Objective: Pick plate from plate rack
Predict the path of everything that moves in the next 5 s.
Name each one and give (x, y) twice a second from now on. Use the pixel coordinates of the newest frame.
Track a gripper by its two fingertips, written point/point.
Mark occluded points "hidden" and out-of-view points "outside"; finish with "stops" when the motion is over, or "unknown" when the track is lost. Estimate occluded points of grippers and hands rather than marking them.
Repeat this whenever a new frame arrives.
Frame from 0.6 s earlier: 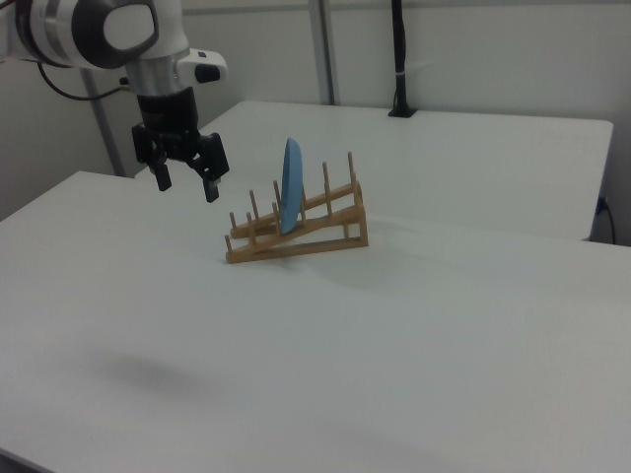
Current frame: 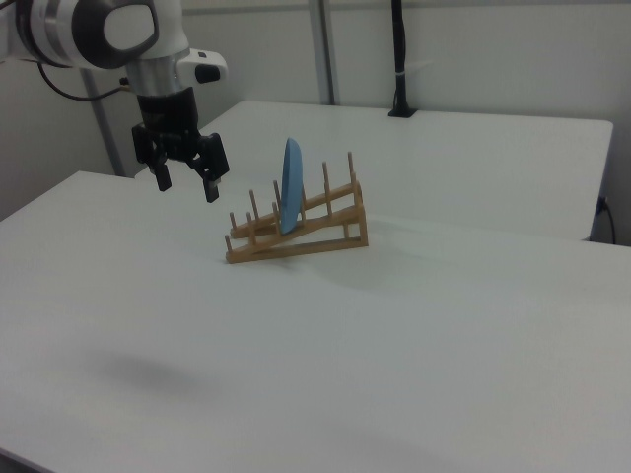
blue plate: (292, 186) (292, 186) (292, 186) (292, 186) (292, 186) (290, 188) (288, 190) (287, 187) (277, 188) (245, 205) (212, 221)
gripper: (213, 200)/(169, 190) (224, 188)/(180, 180) (269, 160)/(228, 158) (301, 173)/(279, 176) (299, 180)/(282, 182) (299, 181)/(293, 182) (300, 180)/(297, 180) (307, 179)/(305, 180) (306, 159)/(304, 159) (295, 128)/(293, 129) (261, 180)/(259, 180)

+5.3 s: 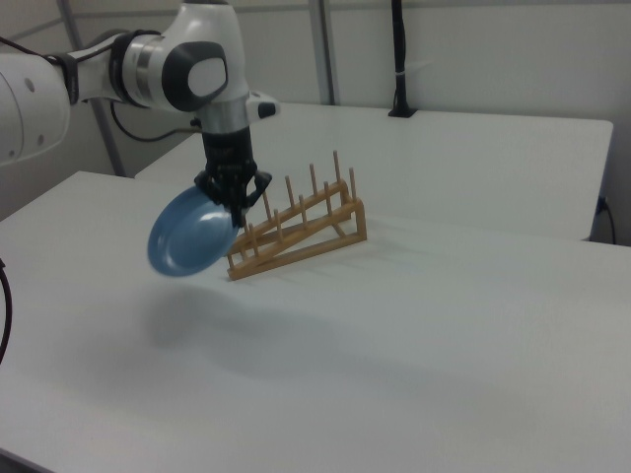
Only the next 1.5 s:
blue plate: (194, 231) (178, 301) (174, 340) (176, 355)
gripper: (244, 222)/(242, 222) (227, 293)/(225, 292) (233, 338)/(231, 338) (250, 335)/(219, 334)

